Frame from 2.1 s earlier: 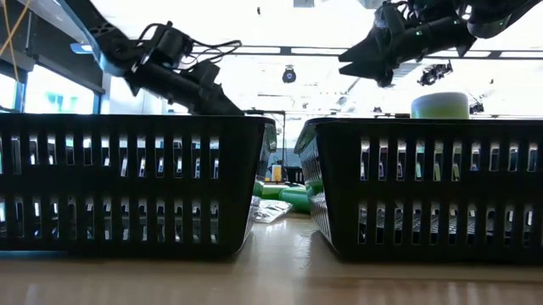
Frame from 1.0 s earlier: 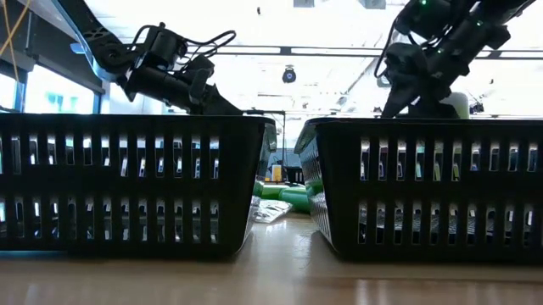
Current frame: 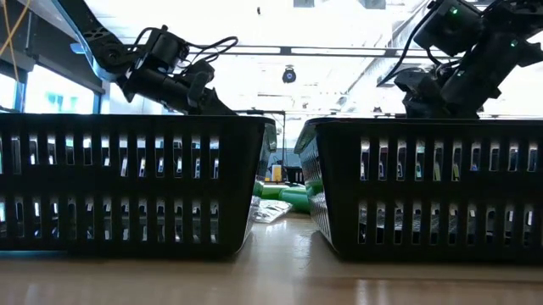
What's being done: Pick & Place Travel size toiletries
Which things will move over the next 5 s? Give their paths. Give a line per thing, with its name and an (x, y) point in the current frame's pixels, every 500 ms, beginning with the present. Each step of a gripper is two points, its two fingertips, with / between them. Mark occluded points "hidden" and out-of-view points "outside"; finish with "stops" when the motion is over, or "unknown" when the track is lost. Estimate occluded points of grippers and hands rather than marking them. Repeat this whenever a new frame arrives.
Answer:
robot's left gripper: (238, 123)/(239, 119) (242, 112)/(243, 110) (235, 112)/(237, 109) (217, 107)/(217, 105) (208, 105)/(208, 103) (201, 107)/(202, 105) (201, 110)/(201, 108) stops
robot's right gripper: (398, 156)/(415, 170) (401, 156)/(418, 171) (399, 153)/(415, 169) (390, 146)/(405, 163) (390, 147)/(405, 163) (395, 152)/(416, 169) (400, 177)/(423, 191) (392, 177)/(415, 192) (390, 180)/(414, 195) (370, 191)/(393, 207) (384, 203)/(385, 204)

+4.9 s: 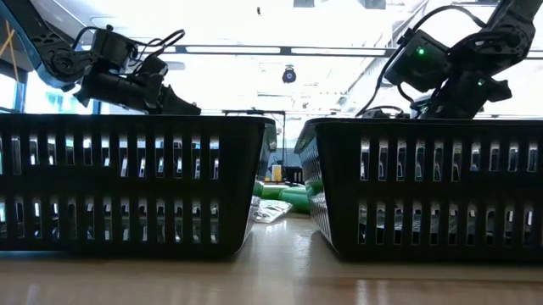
white item in clear plastic wrap: hidden hidden hidden (337, 103) (329, 99) (321, 96) (318, 96) (318, 98) stops
robot's left gripper: (200, 113)/(201, 111) (200, 113)/(201, 110) (200, 112)/(201, 110) (202, 109)/(203, 104) (218, 92)/(219, 81) (249, 98)/(251, 87) (277, 106)/(280, 94) (292, 106)/(298, 94) (298, 105)/(303, 95) (299, 103)/(301, 99) (300, 103)/(300, 102)
robot's right gripper: (381, 202)/(385, 205) (387, 171)/(387, 171) (371, 133)/(372, 133) (348, 107)/(348, 107) (331, 103)/(331, 103) (326, 106)/(326, 106) (327, 107)/(327, 107) (328, 109)/(328, 109) stops

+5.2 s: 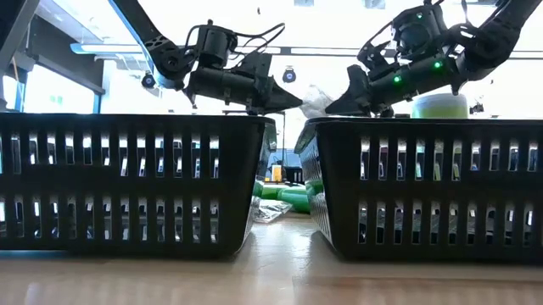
white item in clear plastic wrap: (316, 103) (310, 103) (267, 115) hidden hidden hidden hidden hidden hidden hidden hidden
robot's left gripper: (300, 104)/(300, 103) (291, 99)/(291, 99) (257, 111)/(257, 111) (245, 125)/(245, 125) (247, 146)/(247, 146) (245, 149)/(247, 149) (237, 139)/(243, 140) (229, 133)/(235, 135) (249, 119)/(255, 120) (268, 116)/(272, 113) (269, 116)/(272, 113)
robot's right gripper: (325, 111)/(328, 113) (328, 96)/(338, 104) (351, 86)/(362, 92) (352, 86)/(362, 92) (351, 86)/(362, 92) (351, 86)/(362, 92) (351, 86)/(362, 92) (352, 86)/(362, 90) (353, 89)/(362, 94) (352, 87)/(354, 91) (354, 93)/(354, 93)

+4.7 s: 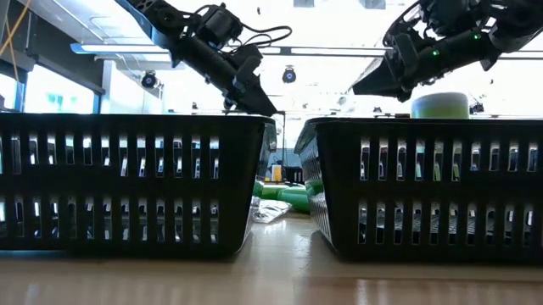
robot's left gripper: (269, 115)/(273, 112) (272, 111)/(275, 109) (265, 115)/(266, 112) (257, 107)/(258, 103) (210, 87)/(208, 81) (209, 84)/(207, 77) (209, 95)/(208, 88) (160, 133)/(164, 127) (150, 128)/(155, 121) (141, 133)/(148, 123) (138, 135)/(148, 122)

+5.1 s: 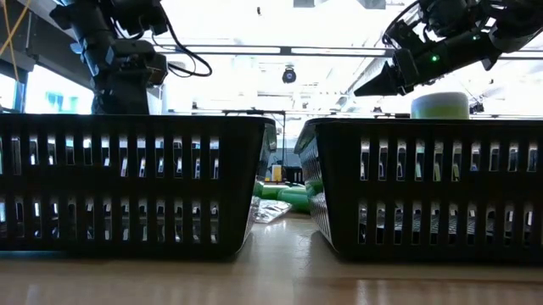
robot's left gripper: (138, 135)/(148, 122) (127, 163)/(137, 157) (137, 172)/(143, 170) (135, 177)/(141, 170) (130, 191)/(137, 181) (136, 192)/(142, 182) (138, 188)/(140, 184) (140, 186)/(140, 186) (172, 158)/(172, 158) (191, 128)/(191, 128) (221, 107)/(221, 107)

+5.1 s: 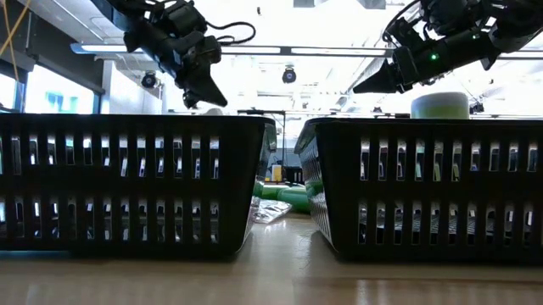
robot's left gripper: (225, 103)/(225, 103) (241, 105)/(241, 105) (248, 124)/(248, 124) (246, 141)/(246, 141) (247, 144)/(247, 144) (255, 128)/(261, 122) (271, 100)/(274, 97) (272, 98)/(272, 98) (237, 98)/(237, 98) (225, 94)/(225, 94) (222, 84)/(222, 84)
robot's right gripper: (353, 91)/(353, 91) (352, 82)/(352, 82) (352, 83)/(352, 83) (353, 85)/(353, 85) (353, 85)/(353, 85) (353, 85)/(353, 85) (353, 87)/(353, 87) (354, 91)/(354, 91) (354, 86)/(355, 86) (350, 76)/(350, 76) (347, 67)/(347, 67)

